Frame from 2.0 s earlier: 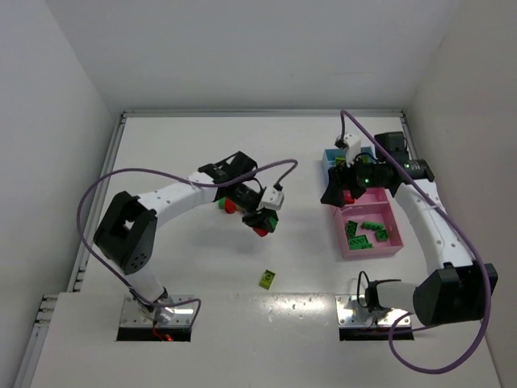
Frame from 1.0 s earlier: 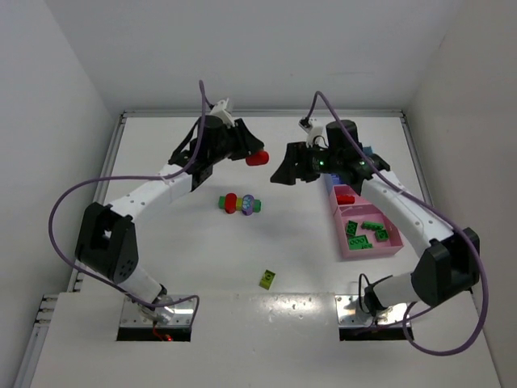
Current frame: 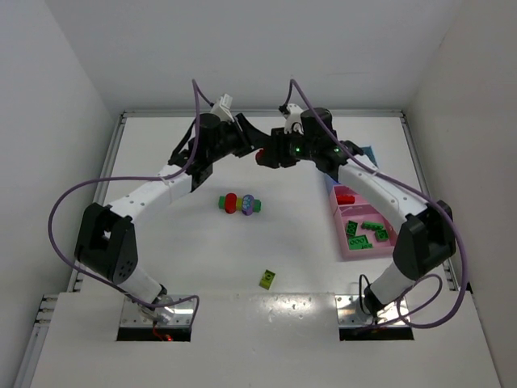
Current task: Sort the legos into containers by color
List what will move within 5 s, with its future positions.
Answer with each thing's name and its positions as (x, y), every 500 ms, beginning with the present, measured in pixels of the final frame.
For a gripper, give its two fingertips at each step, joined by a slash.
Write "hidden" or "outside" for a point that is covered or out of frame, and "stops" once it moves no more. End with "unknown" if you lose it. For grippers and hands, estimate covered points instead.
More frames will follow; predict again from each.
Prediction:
red curved brick: (264, 158) (286, 187) (314, 208) (339, 196) (364, 176) (372, 172) (367, 184) (332, 198) (315, 202) (308, 201) (303, 200)
red curved brick: (263, 154) (282, 184) (309, 206) (334, 193) (360, 173) (368, 169) (362, 181) (327, 195) (309, 200) (303, 199) (299, 198)
robot's left gripper: (265, 141)/(272, 138) (268, 150)/(274, 152) (282, 192)/(284, 197) (312, 215)/(314, 221) (350, 227)/(352, 231) (370, 226)/(372, 231) (362, 212)/(369, 222) (280, 145)/(284, 152) (281, 179)/(275, 194) (294, 192)/(286, 207) (298, 193)/(293, 203)
robot's right gripper: (260, 161)/(267, 159) (279, 193)/(283, 186) (307, 216)/(311, 204) (328, 200)/(336, 192) (353, 177)/(364, 172) (361, 173)/(373, 168) (354, 184)/(364, 178) (323, 204)/(328, 196) (308, 212)/(309, 205) (300, 209)/(300, 202) (295, 209)/(296, 202)

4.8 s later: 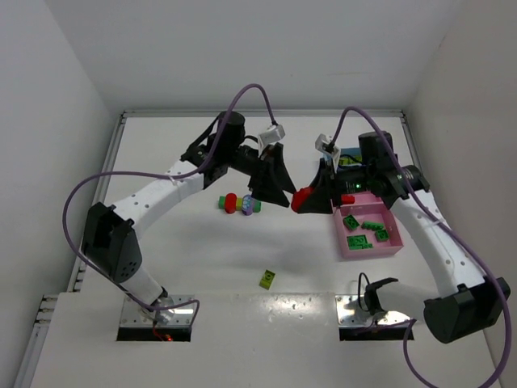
red curved brick: (305, 200) (302, 200) (301, 199) (302, 199) (307, 205) (312, 217) (303, 210) (299, 208) (296, 206) (293, 201) (289, 190)
red curved brick: (300, 198) (297, 197) (296, 197) (297, 196) (303, 202) (307, 215) (298, 208) (294, 206) (291, 204) (287, 200) (282, 193)
robot's left gripper: (296, 192)/(290, 204) (299, 193)/(294, 203) (300, 193)/(297, 200) (300, 192)/(299, 199) (298, 185)/(297, 191) (275, 155)/(274, 165) (294, 197)/(291, 208) (297, 199)/(295, 208) (296, 200)/(295, 206) (290, 193)/(288, 199) (285, 187)/(283, 192)
robot's right gripper: (297, 209)/(297, 202) (295, 208)/(296, 202) (294, 207)/(295, 200) (295, 207)/(296, 200) (299, 207)/(301, 198) (308, 229)/(309, 221) (298, 219)/(298, 213) (292, 213)/(293, 206) (291, 213)/(293, 207) (293, 219)/(297, 201) (291, 210)/(293, 193)

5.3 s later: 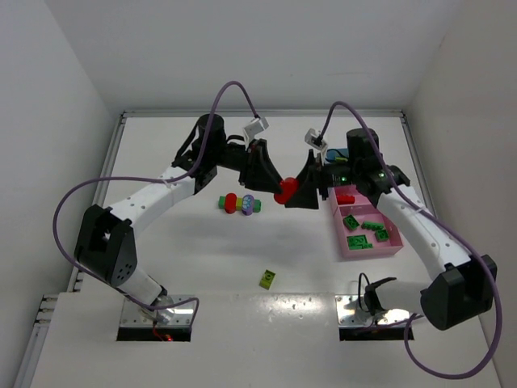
red curved brick: (289, 189) (289, 188) (299, 201) (327, 196) (343, 197) stops
red curved brick: (283, 192) (282, 190) (269, 163) (265, 147) (273, 157) (285, 164) (320, 186) (341, 192) (354, 193) (360, 194) (363, 194)
robot's left gripper: (285, 186)/(283, 191) (285, 184)/(283, 189) (276, 166)/(275, 170) (263, 145)/(266, 149) (271, 157)/(275, 161) (281, 160)/(286, 164) (317, 186)/(320, 191) (340, 191)/(343, 196) (352, 192)/(356, 198) (349, 188)/(357, 198) (311, 165)/(321, 177)
robot's right gripper: (285, 203)/(287, 190) (283, 196)/(283, 190) (291, 205)/(291, 198) (327, 195)/(335, 191) (351, 195)/(360, 194) (352, 191)/(368, 190) (363, 174)/(390, 175) (383, 175)/(410, 183) (379, 179)/(403, 188) (378, 180)/(402, 189) (351, 207)/(371, 201)

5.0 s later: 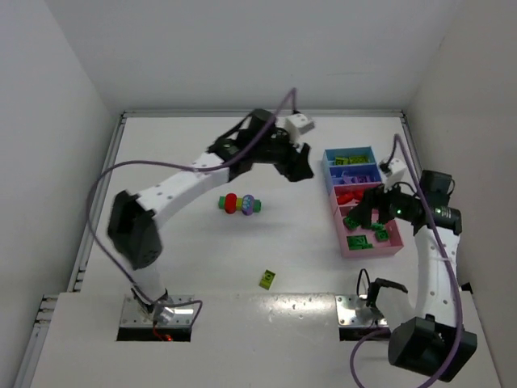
lime rectangular brick: (267, 279) (267, 279) (267, 279) hidden hidden (254, 195) (323, 131) (350, 141) (346, 156) (334, 160) (334, 160)
robot's left gripper: (303, 162)/(313, 174) (198, 146)/(214, 151) (186, 151)/(198, 154) (186, 154)/(196, 155) (187, 155)/(196, 155) (186, 160)/(197, 160) (178, 144)/(195, 142) (181, 145)/(196, 141) (185, 143)/(202, 141) (211, 153)/(224, 162) (218, 196)/(218, 212)
robot's right gripper: (347, 213)/(366, 203) (313, 273)/(301, 250) (275, 271)/(257, 253) (274, 285)/(253, 271) (274, 285)/(262, 277) (254, 229)/(252, 220) (345, 131)/(352, 130) (348, 147)/(355, 146) (343, 158)/(359, 157) (326, 142)/(342, 135) (324, 176)/(338, 167)

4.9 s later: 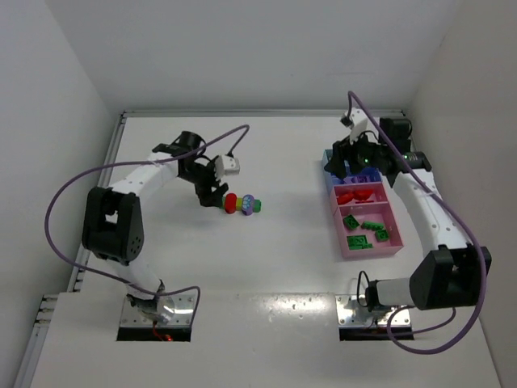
small green brick: (222, 202) (222, 202) (224, 206) (234, 193) (241, 194) (233, 192) (275, 164) (296, 179) (292, 189) (288, 219) (330, 219)
red oval brick: (231, 203) (231, 203) (233, 207) (244, 193) (251, 196) (269, 199) (285, 209) (298, 199) (306, 186) (312, 152) (315, 127)
lime square brick: (239, 204) (240, 204) (242, 208) (254, 192) (261, 195) (278, 199) (293, 209) (307, 202) (315, 190) (319, 157) (321, 131)
purple oval flower brick: (248, 205) (249, 205) (251, 208) (265, 191) (272, 195) (288, 198) (304, 209) (318, 204) (325, 195) (328, 163) (329, 137)
small green brick: (257, 205) (257, 206) (260, 209) (274, 191) (282, 194) (298, 198) (314, 209) (327, 206) (336, 198) (336, 168) (336, 143)
robot's left gripper: (219, 187)/(222, 205) (224, 195)/(222, 211) (228, 205)/(227, 213) (241, 191)/(240, 201) (247, 192)/(247, 202) (233, 186)/(234, 196) (272, 165)/(274, 172) (301, 184)/(303, 189) (307, 191)/(309, 196) (281, 204)/(282, 211) (331, 220)/(331, 229)
robot's right gripper: (325, 167)/(339, 157) (326, 178)/(339, 168) (320, 181)/(333, 170) (287, 190)/(295, 188) (280, 192)/(281, 192) (297, 195)/(299, 195) (310, 204)/(313, 202) (328, 204)/(332, 199) (333, 200)/(338, 195) (336, 166)/(342, 163) (333, 138)/(339, 139)

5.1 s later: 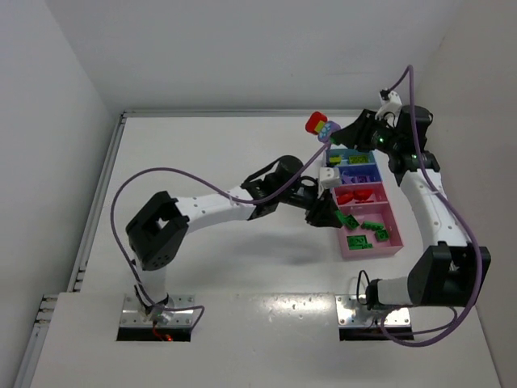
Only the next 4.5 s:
small green brick: (340, 217) (353, 223) (367, 230) (374, 233) stops
red oval brick: (316, 123) (322, 123) (329, 123) (319, 135) (292, 158) (280, 175) (275, 176) (263, 174) (244, 167) (238, 165)
lime square brick: (322, 127) (328, 127) (334, 128) (326, 138) (302, 161) (291, 177) (287, 178) (275, 175) (256, 167) (250, 164)
purple oval flower brick: (329, 133) (335, 133) (341, 133) (334, 142) (313, 163) (303, 178) (299, 179) (286, 176) (267, 166) (261, 162)
small green brick: (336, 138) (342, 138) (348, 138) (343, 147) (324, 167) (314, 180) (310, 181) (319, 182) (339, 181) (366, 202)
robot's left gripper: (342, 217)/(342, 225) (362, 224)/(365, 232) (365, 210)/(372, 232) (329, 192)/(335, 212) (265, 166)/(264, 177) (268, 171)/(264, 180) (280, 178)/(275, 185) (276, 183)/(273, 186) (247, 171)/(246, 174) (245, 169)/(243, 172)
robot's right gripper: (335, 134)/(341, 135) (346, 131)/(352, 133) (351, 130)/(356, 132) (347, 135)/(353, 137) (322, 163)/(324, 160) (312, 179)/(313, 175) (308, 179)/(308, 175) (312, 182)/(313, 177) (333, 174)/(337, 171) (366, 208)/(372, 205)

